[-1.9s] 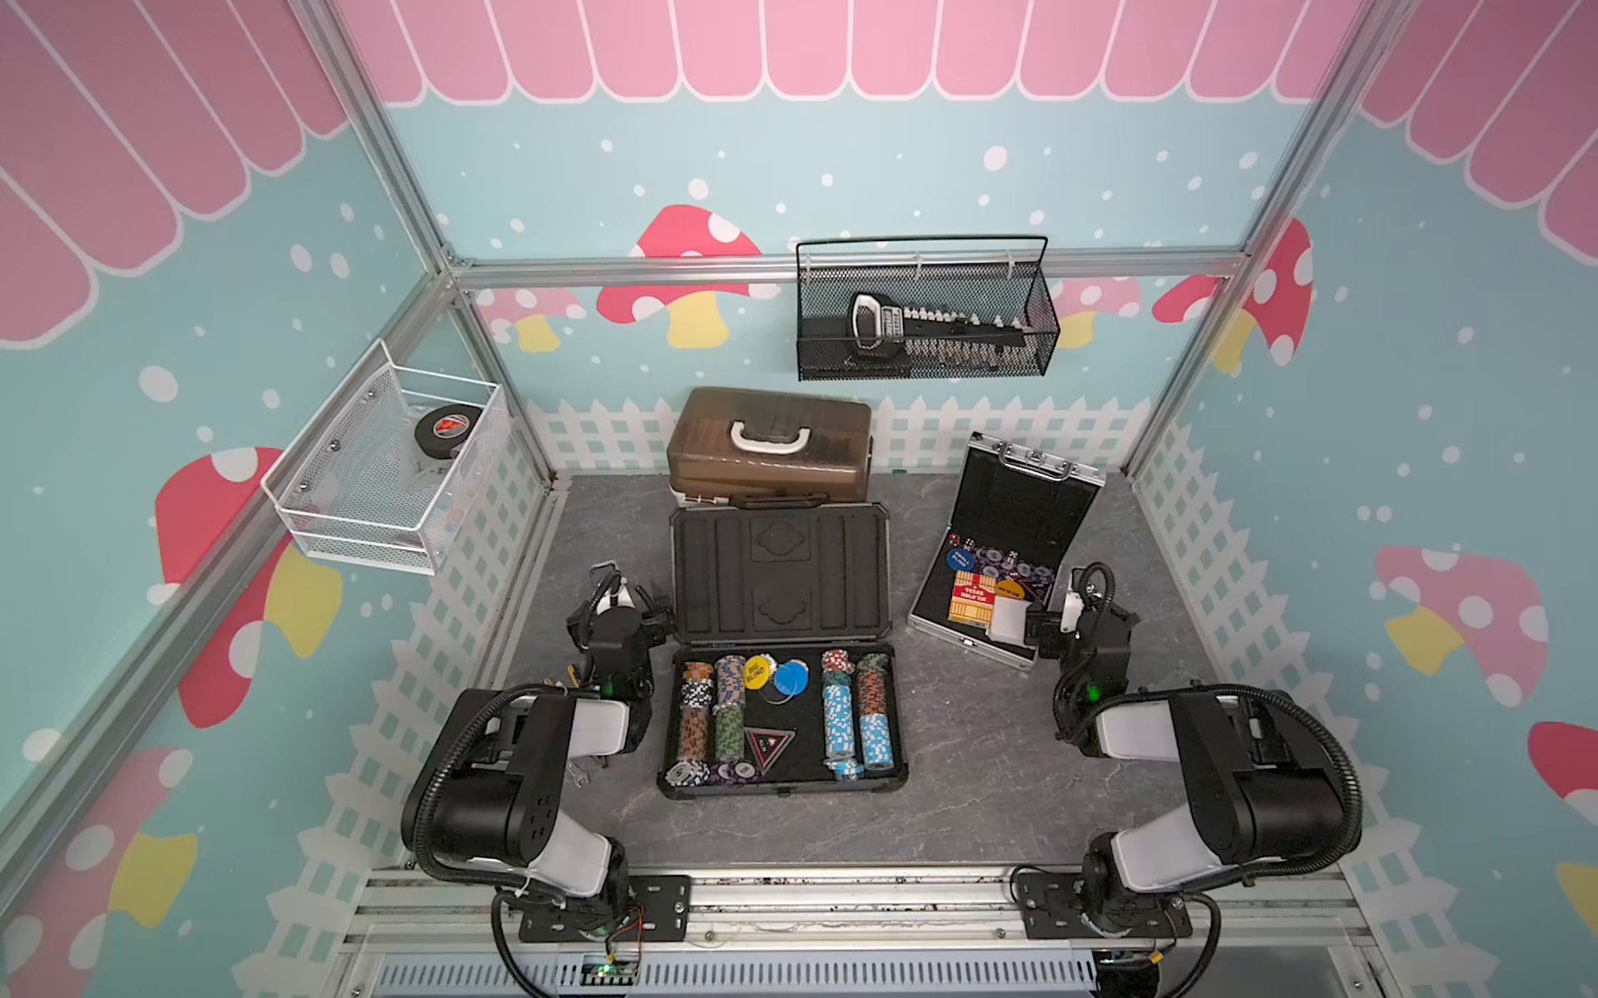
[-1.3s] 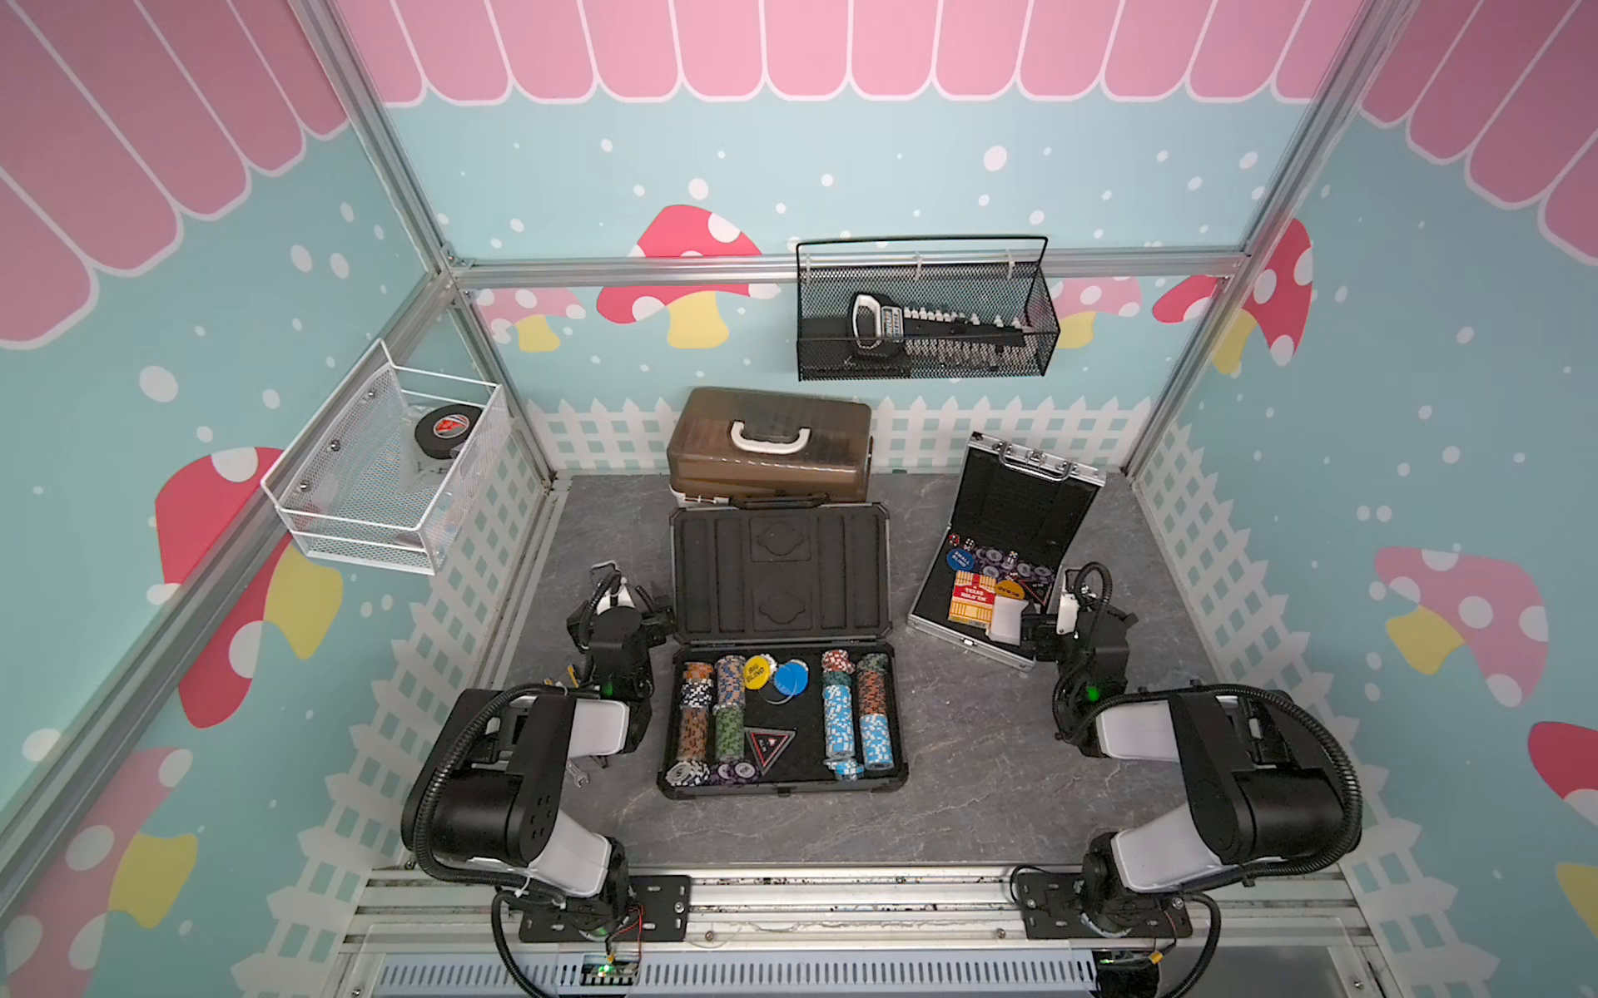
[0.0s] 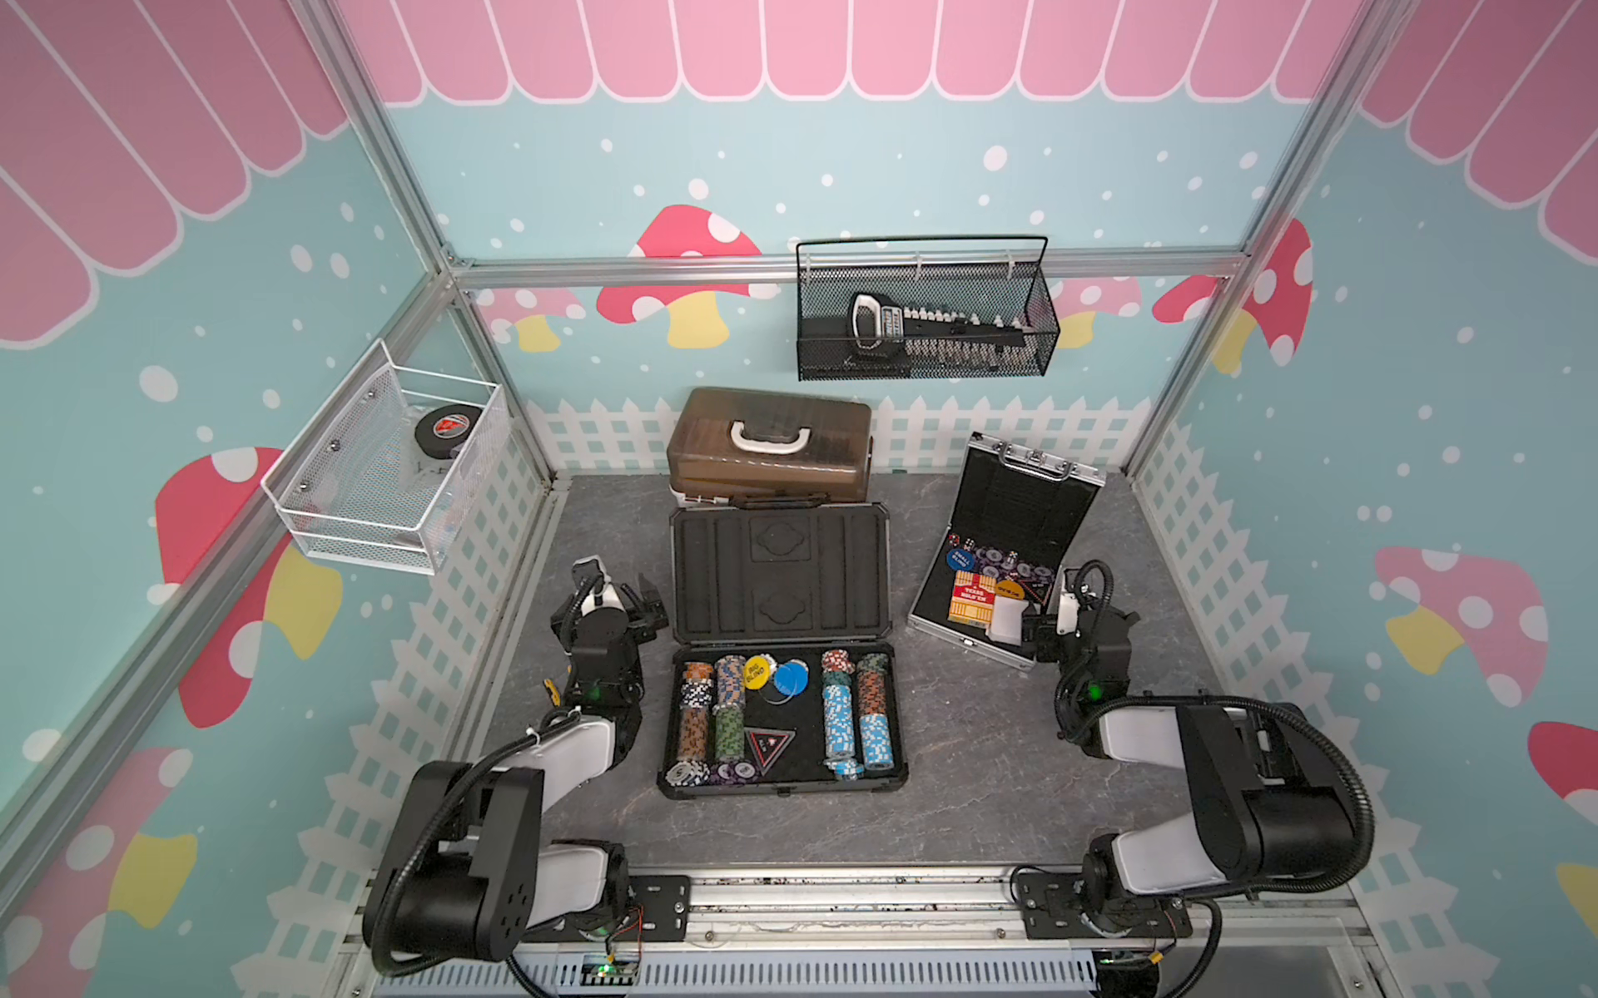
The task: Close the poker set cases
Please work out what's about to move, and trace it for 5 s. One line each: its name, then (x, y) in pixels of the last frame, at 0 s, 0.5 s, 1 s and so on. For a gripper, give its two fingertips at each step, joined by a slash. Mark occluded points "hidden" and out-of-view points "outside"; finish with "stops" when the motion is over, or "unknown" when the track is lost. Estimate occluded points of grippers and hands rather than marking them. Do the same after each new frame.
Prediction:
robot's left gripper: (577, 596)/(641, 578) (562, 624)/(624, 590) (602, 663)/(664, 635) (612, 673)/(672, 644) (614, 674)/(674, 645) (623, 675)/(682, 647) (667, 672)/(729, 661) (690, 671)/(753, 668) (693, 675)/(757, 674) (674, 673)/(739, 664) (652, 667)/(718, 652)
robot's right gripper: (1033, 604)/(1093, 605) (1029, 568)/(1087, 568) (946, 542)/(996, 530) (881, 522)/(924, 506) (867, 524)/(904, 512) (872, 518)/(886, 514) (877, 516)/(886, 514) (872, 508)/(881, 505) (875, 498)/(884, 495) (879, 499)/(888, 496) (917, 537)/(926, 533)

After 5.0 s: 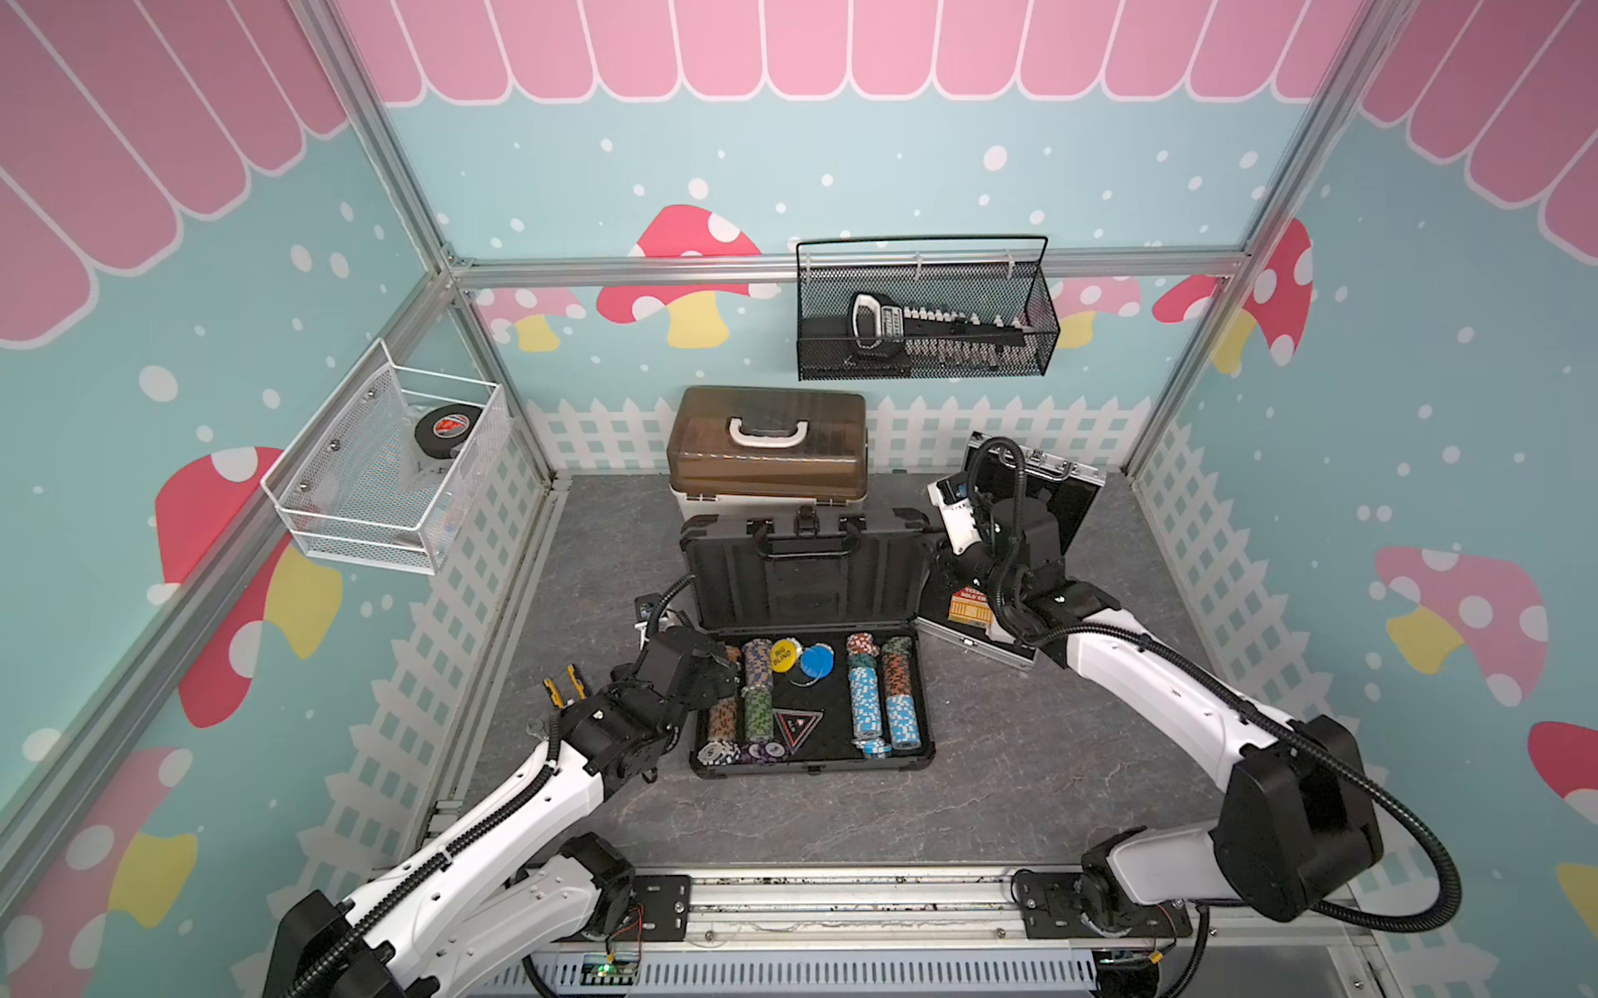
large black poker case: (809, 641) (809, 660) (809, 664) (809, 678) (809, 683) (813, 679) (826, 667) (840, 658) stops
robot's left gripper: (652, 667)/(718, 652) (644, 656)/(710, 640) (670, 677)/(735, 666) (710, 740)/(775, 746) (708, 771)/(773, 780) (705, 775)/(770, 785) (710, 759)/(775, 764) (735, 736)/(798, 741) (738, 724)/(804, 733) (723, 667)/(791, 666) (741, 638)/(804, 635)
robot's right gripper: (917, 537)/(926, 533) (931, 588)/(935, 585) (940, 597)/(941, 597) (940, 591)/(940, 591) (938, 594)/(938, 594) (924, 606)/(933, 602) (919, 612)/(930, 606) (915, 613)/(928, 607) (912, 622)/(925, 616) (898, 650)/(912, 639) (894, 721)/(907, 707)

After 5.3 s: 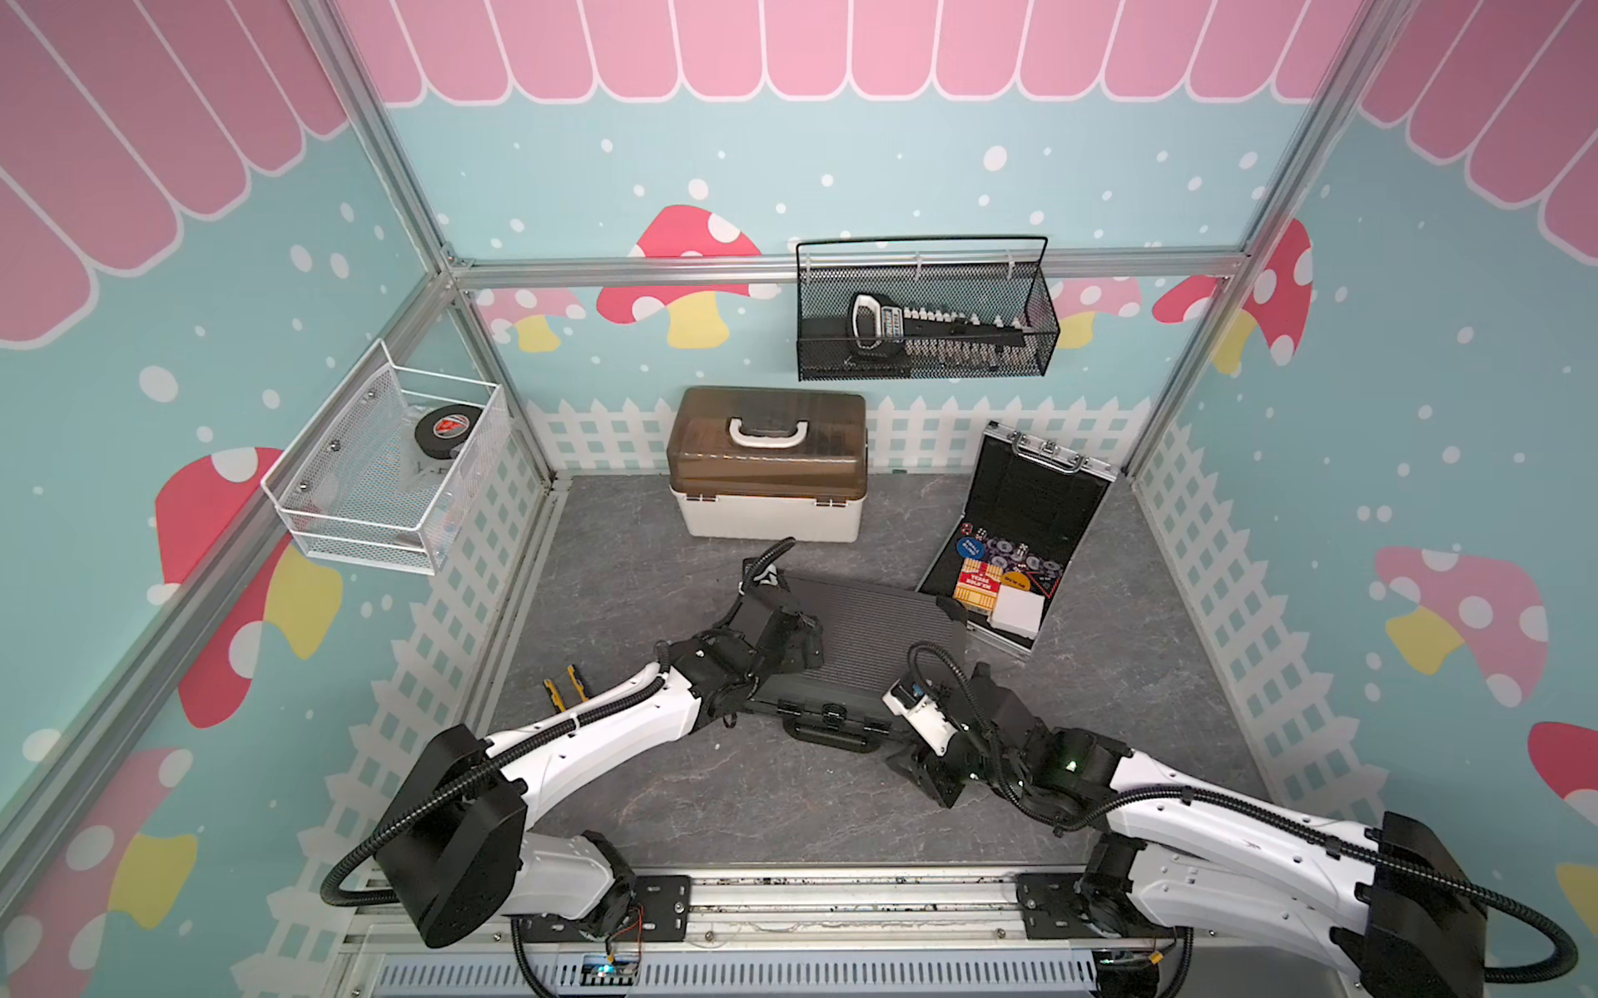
robot's right gripper: (889, 762)/(902, 744) (879, 767)/(899, 748) (859, 761)/(878, 743) (861, 758)/(873, 746) (865, 750)/(873, 742) (860, 768)/(873, 755) (872, 780)/(891, 758) (853, 742)/(877, 707) (836, 751)/(859, 702) (815, 736)/(837, 686) (810, 729)/(833, 680)

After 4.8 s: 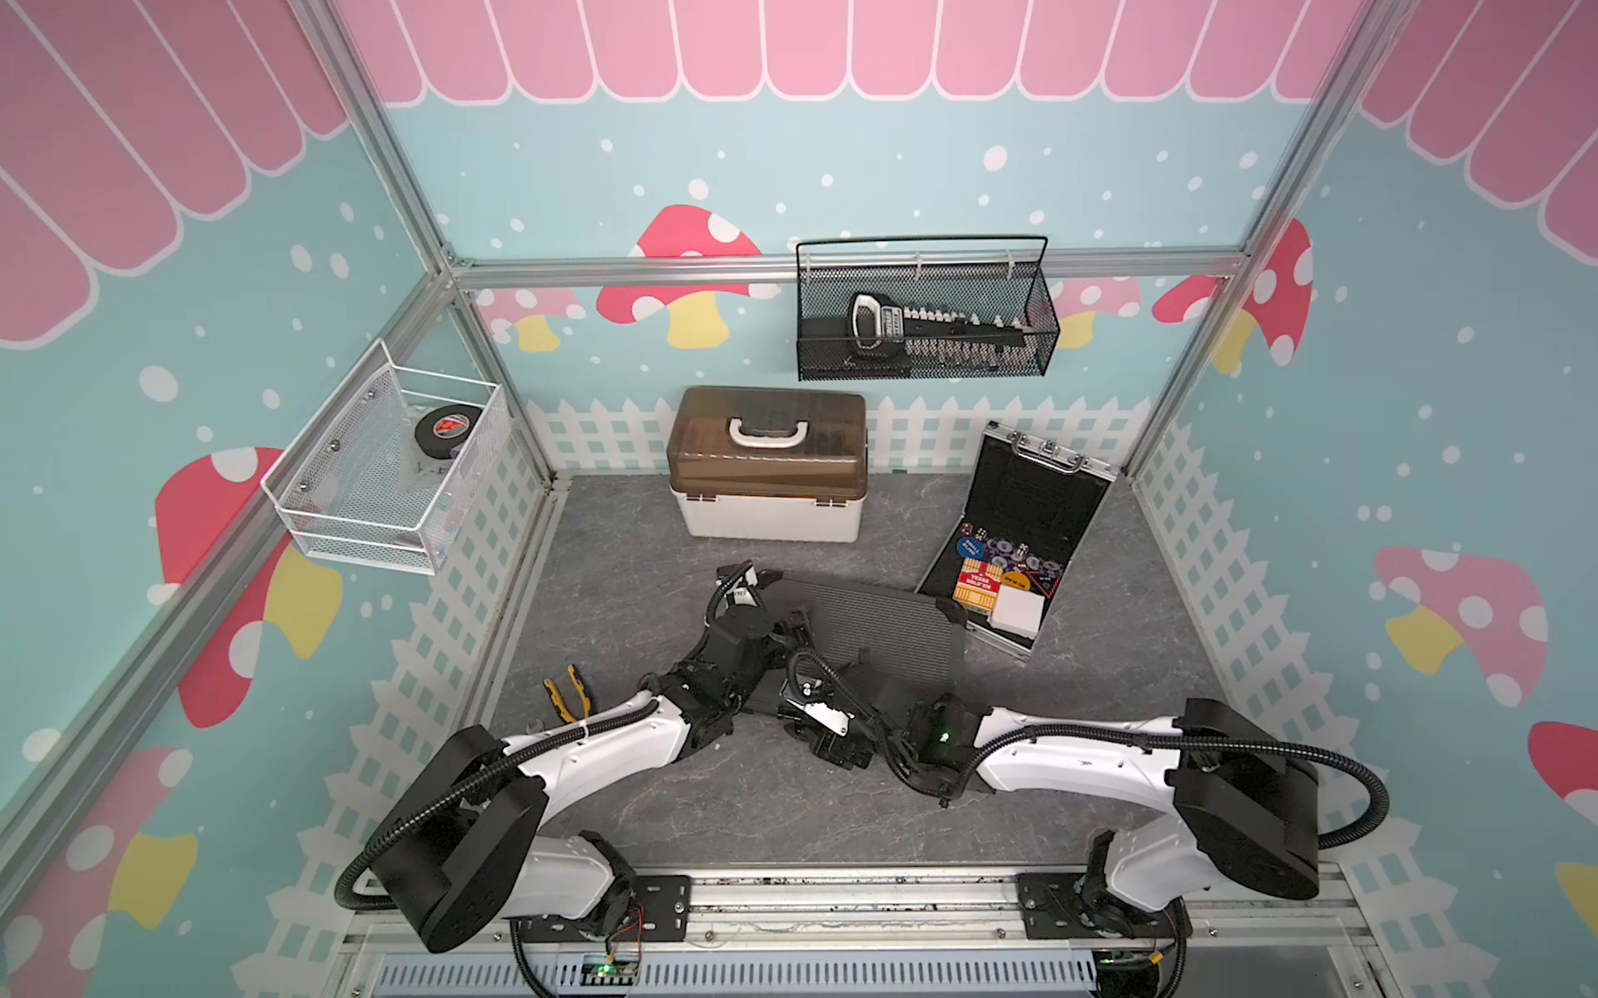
robot's left gripper: (753, 621)/(809, 612) (752, 622)/(807, 611) (751, 624)/(806, 613) (751, 626)/(805, 615) (750, 627)/(805, 617) (746, 628)/(800, 617) (746, 628)/(800, 618) (743, 629)/(798, 618) (725, 652)/(782, 640) stops

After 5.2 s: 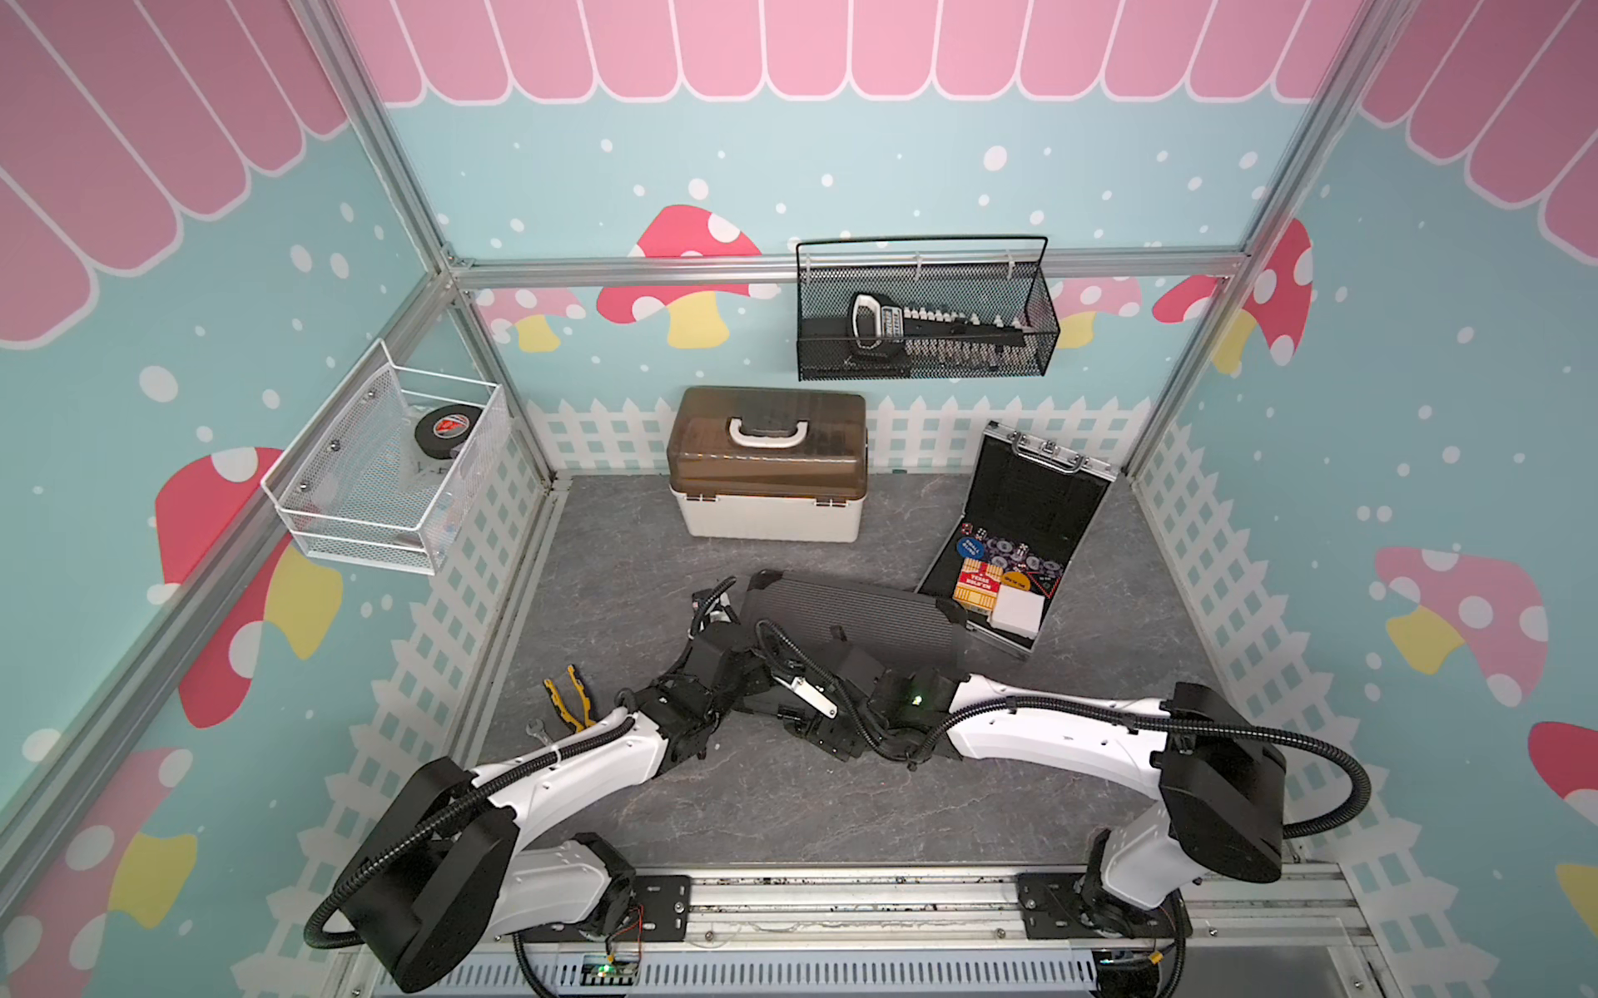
robot's right gripper: (816, 727)/(840, 681) (835, 731)/(863, 685) (837, 727)/(860, 690) (841, 720)/(854, 700) (845, 714)/(864, 689) (901, 678)/(951, 654) (924, 661)/(982, 647) (908, 671)/(960, 658) (901, 650)/(951, 637) (782, 645)/(823, 623) (884, 652)/(938, 638)

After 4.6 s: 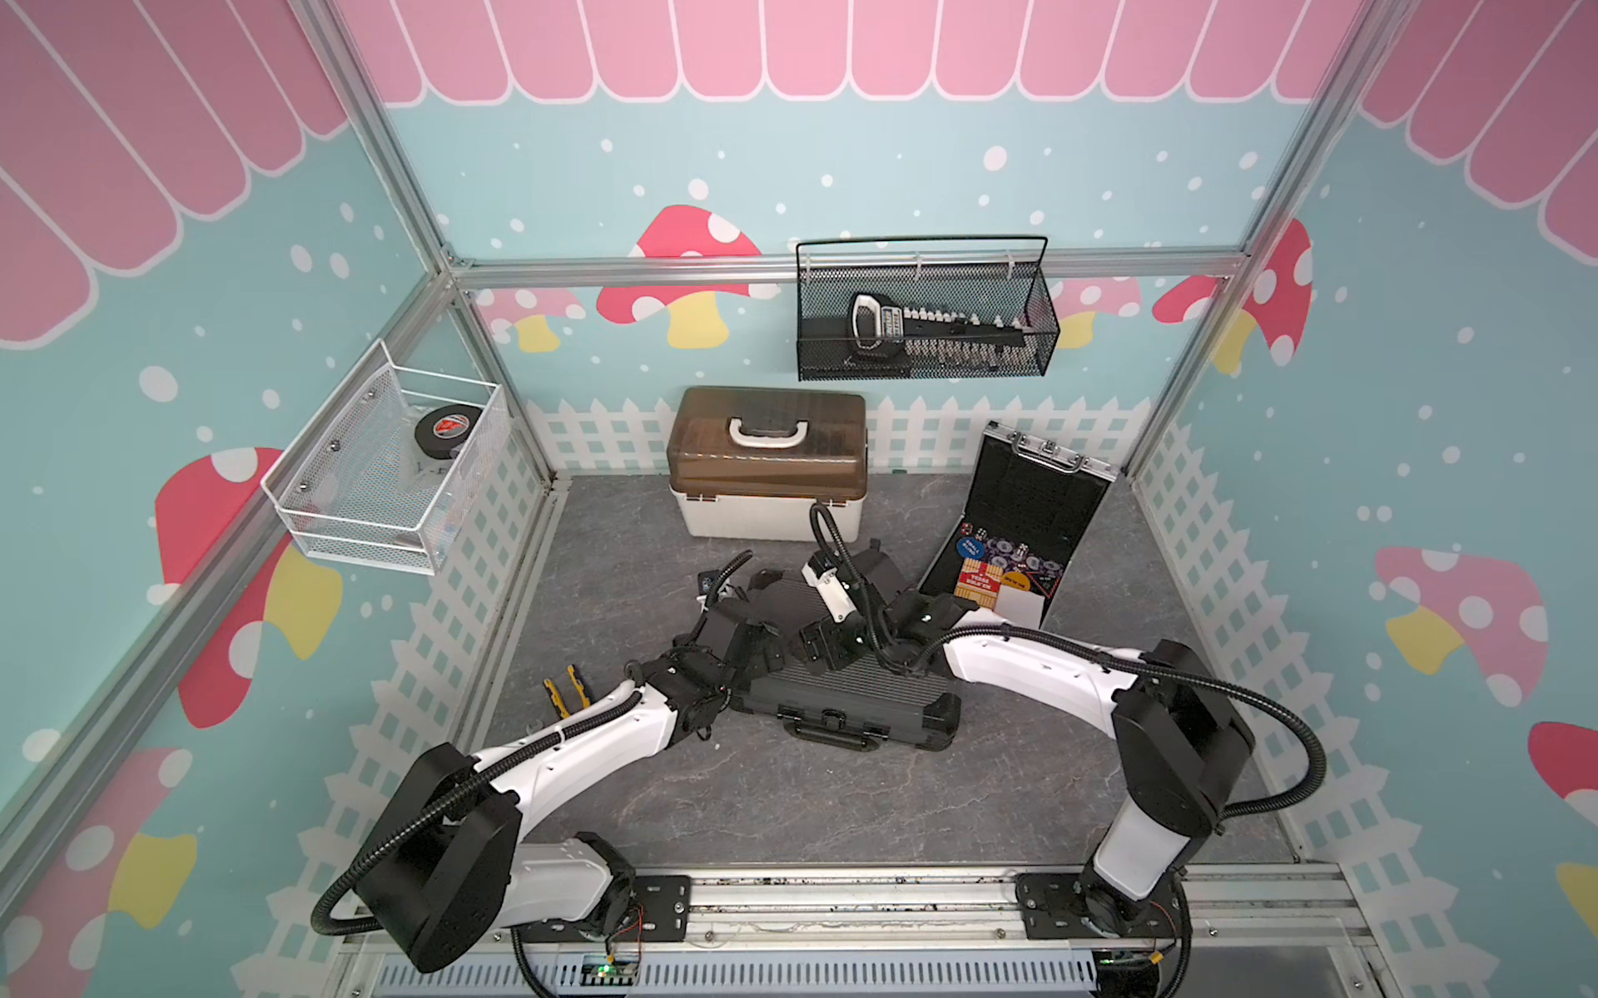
large black poker case: (846, 659) (846, 659) (846, 659) (829, 656) (724, 636) (679, 636) stops
robot's left gripper: (710, 639)/(771, 630) (714, 636)/(775, 628) (721, 630)/(781, 623) (717, 631)/(777, 624) (677, 623)/(737, 608) (667, 622)/(727, 606) (673, 623)/(733, 609) (757, 599)/(818, 601) (842, 581)/(898, 594) (877, 567)/(928, 586) (893, 571)/(938, 589)
robot's right gripper: (793, 646)/(836, 624) (898, 662)/(952, 650) (902, 679)/(956, 677) (880, 669)/(932, 670) (784, 636)/(830, 630) (747, 637)/(791, 625) (849, 563)/(901, 557) (955, 554)/(1013, 557) (1051, 542)/(1112, 555) (1063, 531)/(1119, 543) (1067, 518)/(1124, 527)

